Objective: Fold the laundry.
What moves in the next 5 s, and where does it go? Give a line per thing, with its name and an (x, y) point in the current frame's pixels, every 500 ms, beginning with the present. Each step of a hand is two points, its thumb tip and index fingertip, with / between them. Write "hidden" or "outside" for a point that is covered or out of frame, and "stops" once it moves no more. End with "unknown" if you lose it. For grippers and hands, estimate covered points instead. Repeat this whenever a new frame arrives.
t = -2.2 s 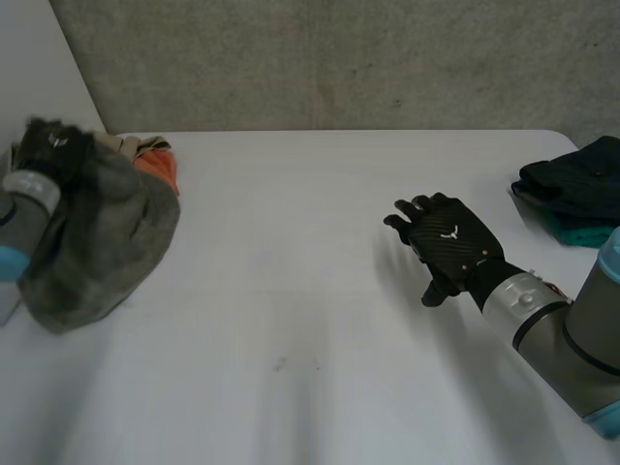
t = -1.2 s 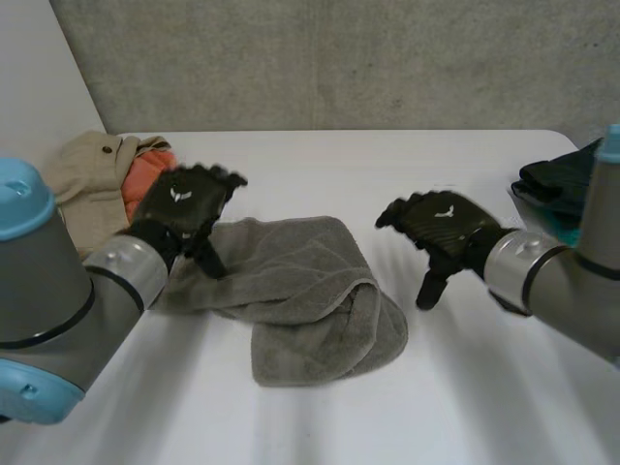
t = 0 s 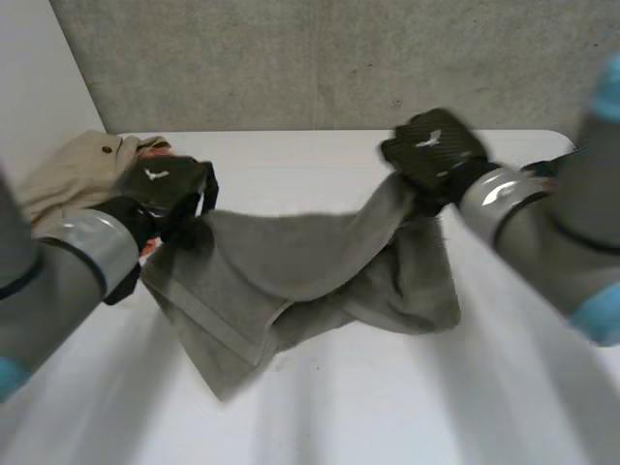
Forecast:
gray towel: (295, 272) (295, 294) (296, 293) (297, 291) (298, 290) (383, 294) (349, 217) (315, 140) (336, 239) (350, 279) (347, 260)
left robot hand: (193, 240)/(208, 211) (170, 260)/(182, 203) (188, 271)/(201, 222) (207, 282)/(220, 240) (226, 294)/(238, 259) (153, 224)/(160, 201) (157, 171)/(162, 143) (161, 117)/(165, 85) (156, 285)/(169, 255) (145, 295)/(160, 264) (175, 214)/(184, 155)
right robot hand: (412, 201)/(389, 165) (373, 252)/(350, 165) (394, 264)/(376, 197) (415, 277)/(403, 229) (436, 290)/(429, 262) (542, 221)/(509, 189) (514, 174)/(491, 141) (486, 127)/(473, 93) (531, 283)/(505, 247) (553, 291)/(526, 257) (505, 209)/(488, 154)

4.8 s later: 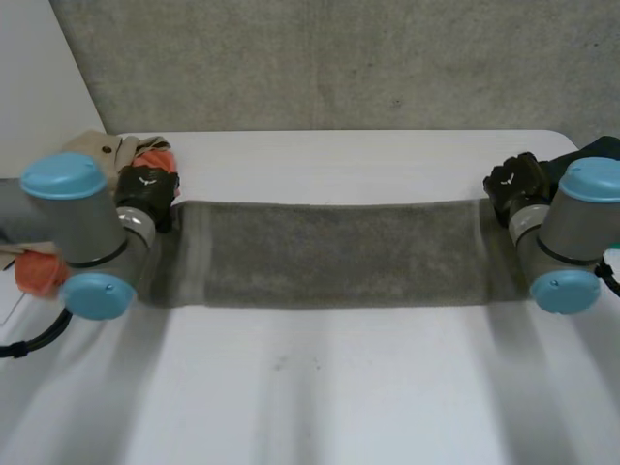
gray towel: (344, 255) (349, 264) (349, 264) (342, 267) (330, 273) (329, 276) (329, 276) (329, 274) (328, 268) (337, 281) (311, 286)
left robot hand: (169, 223)/(177, 194) (179, 218)/(189, 137) (177, 251)/(189, 165) (171, 257)/(183, 167) (163, 245)/(173, 150) (262, 279)/(288, 178) (285, 278)/(312, 207) (238, 236)/(252, 185) (245, 239)/(253, 196) (226, 259)/(242, 175) (238, 235)/(249, 136)
right robot hand: (501, 219)/(487, 191) (514, 216)/(497, 151) (534, 262)/(520, 220) (442, 291)/(425, 259) (275, 307)/(251, 279) (379, 321)/(350, 252) (433, 323)/(407, 262) (428, 317)/(403, 266) (432, 318)/(406, 266) (436, 300)/(411, 248) (340, 272)/(318, 182)

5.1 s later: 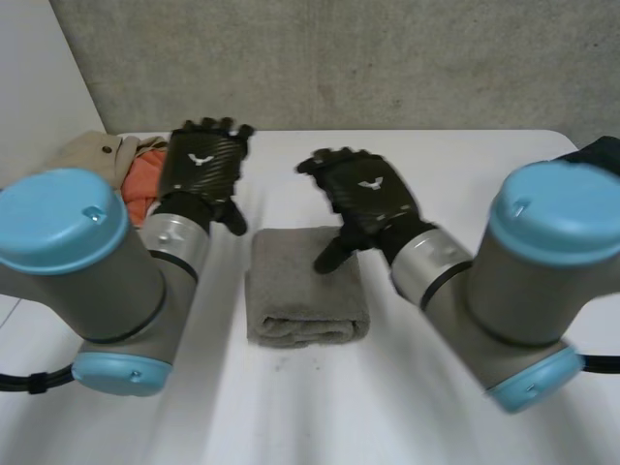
gray towel: (306, 287) (304, 289) (301, 289) (296, 286) (296, 284) (368, 206) (457, 109) (580, 109) (595, 167) stops
left robot hand: (240, 230)/(250, 129) (259, 309)/(277, 226) (288, 267)/(344, 167) (294, 256)/(360, 149) (294, 257)/(360, 152) (288, 247)/(351, 141) (280, 235)/(340, 127) (282, 236)/(344, 127) (291, 244)/(354, 135) (256, 232)/(312, 124) (78, 164)/(85, 87)
right robot hand: (321, 266)/(299, 169) (341, 304)/(320, 225) (333, 346)/(297, 264) (323, 335)/(294, 269) (321, 335)/(290, 271) (387, 234)/(363, 179) (471, 108)/(454, 64) (606, 82)/(596, 39) outside outside (477, 175)/(460, 74)

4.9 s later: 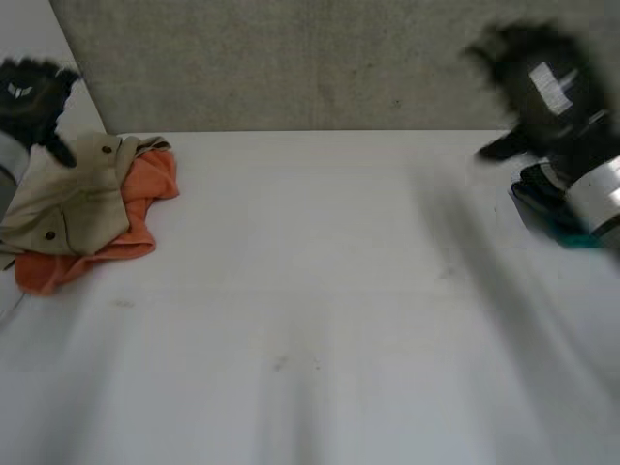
khaki shorts: (74, 197) (105, 189) (285, 274) (322, 292) (318, 289) (313, 285) (314, 283) (316, 281) (335, 305) (339, 264) (312, 82)
left robot hand: (72, 163)/(77, 75) (102, 170)/(114, 136) (286, 268)/(331, 182) (213, 349)/(242, 278) (193, 373)/(217, 310) (204, 349)/(225, 300) (207, 355)/(229, 304) (210, 361)/(233, 308) (201, 357)/(228, 315) (222, 208)/(235, 174) (191, 73)/(199, 39)
right robot hand: (481, 155)/(467, 51) (460, 256)/(434, 167) (487, 257)/(467, 169) (485, 365)/(436, 281) (452, 374)/(405, 310) (441, 349)/(406, 301) (448, 340)/(417, 296) (454, 330)/(429, 292) (496, 378)/(445, 330) (459, 231)/(429, 194) (449, 75)/(436, 34)

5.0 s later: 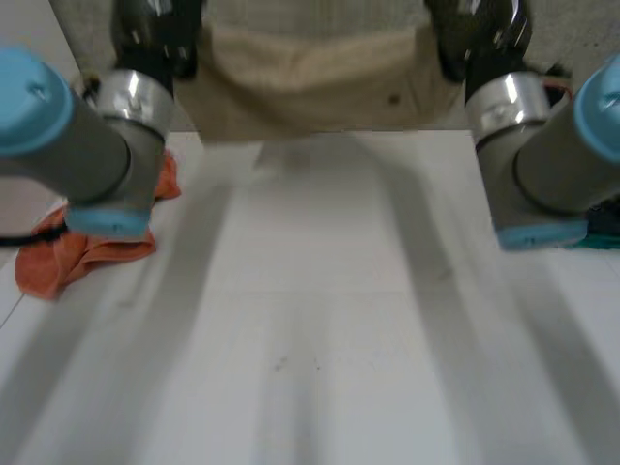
khaki shorts: (312, 82) (329, 199) (339, 273) (339, 281) (339, 289) (335, 274) (324, 225) (322, 238) (326, 291) (327, 315) (321, 307)
left robot hand: (191, 73)/(199, 39) (203, 237)/(225, 194) (211, 335)/(241, 289) (214, 331)/(242, 291) (216, 328)/(242, 294) (219, 311)/(242, 280) (223, 274)/(242, 241) (210, 300)/(233, 264) (185, 368)/(217, 327) (174, 399)/(212, 356) (170, 405)/(210, 359)
right robot hand: (449, 75)/(436, 34) (460, 242)/(432, 177) (467, 340)/(432, 266) (471, 332)/(436, 271) (474, 324)/(439, 277) (465, 304)/(433, 266) (437, 268)/(411, 229) (441, 269)/(415, 220) (467, 294)/(436, 228) (456, 304)/(434, 239) (434, 283)/(419, 236)

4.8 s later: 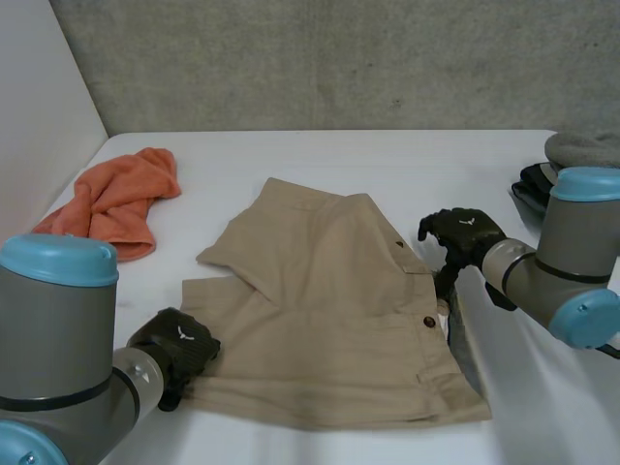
khaki shorts: (327, 315) (312, 295) (314, 275) (315, 271) (311, 267) (314, 272) (308, 272) (328, 280) (358, 297) (371, 296) (377, 280)
left robot hand: (173, 403)/(213, 357) (166, 408)/(206, 363) (167, 414)/(207, 366) (174, 425)/(214, 372) (171, 424)/(210, 370) (180, 414)/(220, 358) (180, 403)/(222, 347) (180, 375)/(218, 318) (199, 370)/(238, 312) (230, 328)/(270, 261) (263, 246)/(300, 163)
right robot hand: (440, 295)/(421, 237) (425, 265)/(417, 233) (458, 234)/(451, 200) (436, 219)/(413, 167) (448, 188)/(461, 128) (418, 211)/(394, 143) (368, 219)/(338, 174) (437, 317)/(400, 278) (516, 369)/(478, 323) (522, 345)/(491, 290) (511, 317)/(485, 252)

